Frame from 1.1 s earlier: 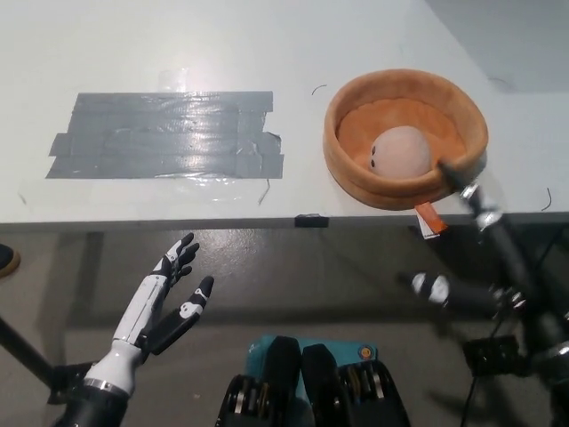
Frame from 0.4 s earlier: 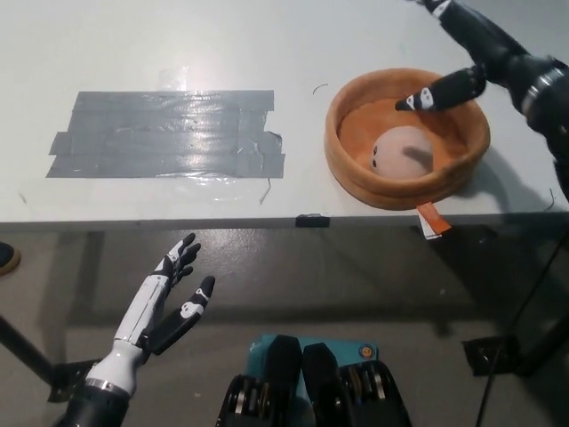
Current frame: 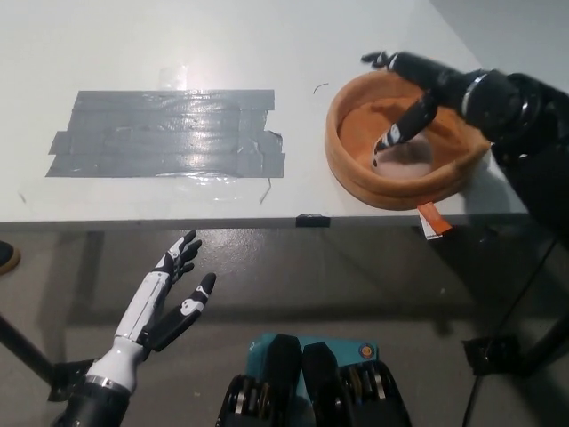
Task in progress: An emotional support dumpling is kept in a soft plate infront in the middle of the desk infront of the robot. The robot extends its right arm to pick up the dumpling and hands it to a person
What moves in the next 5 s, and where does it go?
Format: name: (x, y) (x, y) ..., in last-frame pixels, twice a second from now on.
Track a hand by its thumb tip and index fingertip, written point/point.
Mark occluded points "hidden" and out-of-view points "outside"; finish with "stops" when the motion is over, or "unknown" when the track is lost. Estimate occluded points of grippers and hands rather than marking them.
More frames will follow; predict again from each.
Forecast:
pale pink plush dumpling: (401, 154) (401, 154) (402, 155) (406, 155) (409, 146) (377, 88) (327, 0) (315, 4) (313, 0) (293, 36) (287, 46)
left robot hand: (212, 275)/(194, 231) (212, 273)/(195, 230) (213, 272)/(195, 228) (214, 267)/(196, 223) (214, 264)/(196, 219) (215, 263)/(197, 217) (216, 261)/(200, 215) (216, 269)/(200, 224) (215, 269)/(200, 223) (214, 265)/(201, 219) (214, 258)/(203, 211)
right robot hand: (377, 149)/(363, 59) (378, 172)/(364, 96) (384, 180)/(372, 113) (391, 183)/(390, 127) (391, 169)/(400, 122) (356, 111)/(366, 69) (299, 14)/(311, 0) (291, 29)/(305, 0) (290, 21)/(304, 0) (271, 66)/(286, 0) (276, 69)/(288, 0)
human hand: outside outside outside outside outside outside outside (242, 62)/(271, 120) (233, 64)/(272, 124) (248, 32)/(269, 98) (259, 28)/(259, 102)

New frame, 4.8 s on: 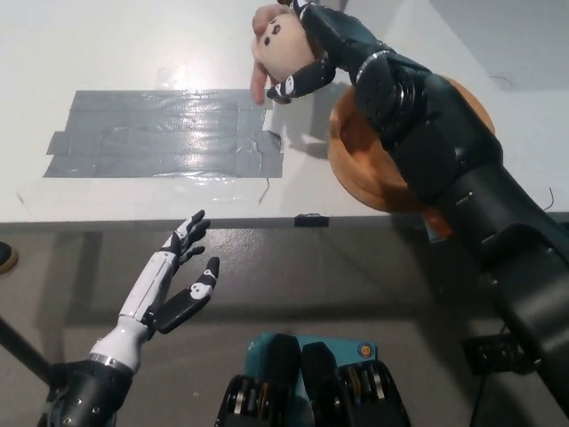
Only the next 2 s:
left robot hand: (214, 258)/(203, 212) (213, 258)/(203, 211) (215, 256)/(203, 212) (216, 260)/(203, 220) (216, 270)/(201, 230)
right robot hand: (269, 93)/(279, 0) (288, 31)/(302, 0) (313, 98)/(336, 14) (348, 210)/(381, 79) (374, 286)/(416, 161)

